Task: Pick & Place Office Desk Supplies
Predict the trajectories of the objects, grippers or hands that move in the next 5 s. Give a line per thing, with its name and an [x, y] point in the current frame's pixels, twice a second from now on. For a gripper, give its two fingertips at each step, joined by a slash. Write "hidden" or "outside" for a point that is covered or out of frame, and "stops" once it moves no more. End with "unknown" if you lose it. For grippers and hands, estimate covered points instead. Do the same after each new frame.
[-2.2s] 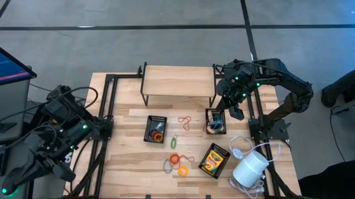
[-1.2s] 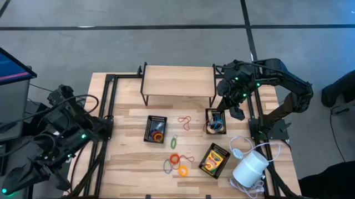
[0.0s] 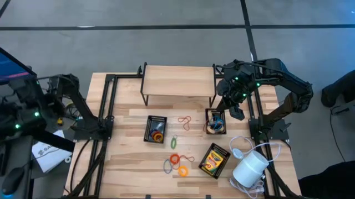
robot's left gripper: outside outside [86, 122]/[86, 122] [138, 75]/[138, 76] [168, 94]/[168, 94] [178, 97]/[178, 97] [169, 104]/[169, 104] [175, 116]/[173, 123] [180, 134]/[173, 143] [177, 139]/[171, 147] [173, 146]/[170, 149]
robot's right gripper: [217, 110]/[217, 110] [217, 110]/[217, 110] [217, 110]/[217, 110] [217, 110]/[217, 110] [216, 110]/[216, 110] [206, 101]/[206, 101] [203, 85]/[203, 85] [217, 91]/[218, 90] [217, 96]/[218, 91] stops

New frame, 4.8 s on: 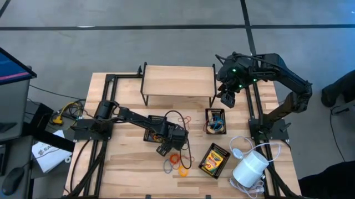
red hair tie: [174, 159] [174, 159] [174, 159] [174, 159] [174, 159] [173, 159] [168, 159] [163, 159] [162, 159] [160, 157] [175, 146]
robot's left gripper: [176, 143]/[171, 149] [179, 142]/[179, 142] [164, 125]/[164, 125] [156, 119]/[157, 128] [179, 137]/[179, 146] [178, 155]/[176, 163] [175, 159]/[175, 161] [179, 148]/[179, 149] [170, 149]/[165, 159] [159, 154]/[156, 159] [171, 144]/[171, 144]

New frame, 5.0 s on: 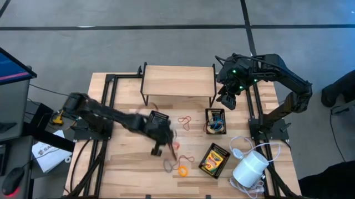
red hair tie: [175, 146] [155, 132] stops
yellow-orange hair tie: [183, 171] [183, 171] [183, 171] [183, 171] [183, 171] [183, 176] [183, 177] [180, 181] stops
robot's left gripper: [171, 144]/[171, 144] [152, 126]/[152, 129] [176, 129]/[176, 137] [185, 150]/[183, 157] [186, 160]/[183, 166] [182, 171]/[178, 177] [179, 174]/[178, 176] [184, 166]/[184, 166] [176, 135]/[176, 135] [146, 114]/[146, 114] [133, 133]/[133, 133]
robot's right gripper: [216, 101]/[218, 94] [216, 101]/[218, 94] [216, 101]/[218, 94] [217, 94]/[219, 88] [218, 89]/[220, 84] [218, 89]/[220, 83] [217, 91]/[220, 86] [216, 101]/[218, 95] [213, 116]/[214, 108] [186, 138]/[187, 131] [161, 166]/[164, 162]

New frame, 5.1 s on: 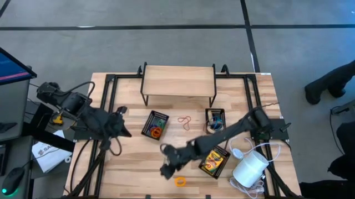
yellow-orange hair tie: [180, 181] [180, 181] hidden hidden [150, 132] [152, 127] hidden hidden hidden [154, 124] [154, 124]
robot's left gripper: [131, 135]/[131, 135] [132, 133]/[132, 133] [132, 133]/[132, 133] [132, 133]/[132, 133] [125, 114]/[125, 114] [117, 112]/[117, 112] [118, 112]/[118, 112] [138, 156]/[138, 157] [155, 154]/[155, 154] [164, 161]/[161, 164] [168, 161]/[162, 167]
robot's right gripper: [161, 173]/[165, 170] [174, 181]/[181, 179] [182, 179]/[188, 177] [180, 182]/[181, 182] [155, 141]/[155, 141] [158, 118]/[158, 118] [149, 123]/[155, 119] [169, 174]/[175, 168] [196, 194]/[204, 192] [202, 162]/[209, 162] [195, 147]/[202, 146]

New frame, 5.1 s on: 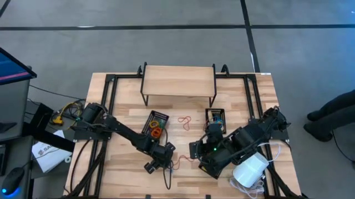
blue rubber band: [169, 166] [174, 158] [154, 138] [142, 125] [143, 121] [144, 121] [148, 120] hidden hidden hidden [216, 125]
robot's left gripper: [167, 162]/[162, 167] [172, 159]/[172, 159] [157, 127]/[157, 127] [136, 124]/[136, 124] [140, 124]/[140, 124] [139, 122]/[139, 122] [131, 129]/[124, 133] [134, 91]/[136, 97] [136, 99]/[137, 104] [138, 99]/[138, 105] [147, 114]/[145, 120]
robot's right gripper: [194, 146]/[201, 145] [194, 138]/[200, 138] [184, 125]/[191, 121] [149, 123]/[153, 116] [139, 126]/[143, 118] [139, 124]/[140, 121] [148, 118]/[148, 118] [172, 118]/[172, 118] [205, 127]/[205, 127] [222, 113]/[223, 113] [215, 124]/[222, 117]

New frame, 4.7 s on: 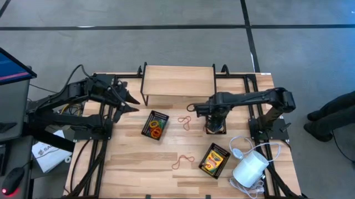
red rubber band: [185, 122] [185, 122] [185, 122] [185, 122] [185, 122] [185, 122] [185, 119] [186, 104] [187, 89] [186, 81] [184, 84]
robot's left gripper: [140, 104]/[139, 110] [152, 120]/[147, 126] [152, 119]/[146, 125] [149, 118]/[143, 124] [167, 121]/[165, 128] [179, 116]/[178, 123] [187, 115]/[186, 123] [182, 119]/[182, 125] [190, 111]/[190, 111] [184, 82]/[184, 82] [179, 82]/[179, 82]
robot's right gripper: [218, 120]/[220, 117] [212, 127]/[222, 122] [220, 117]/[233, 118] [213, 114]/[225, 119] [206, 98]/[216, 98] [200, 92]/[209, 88] [194, 95]/[203, 90] [190, 102]/[197, 94] [211, 85]/[219, 80] [195, 88]/[201, 79] [182, 97]/[185, 86]

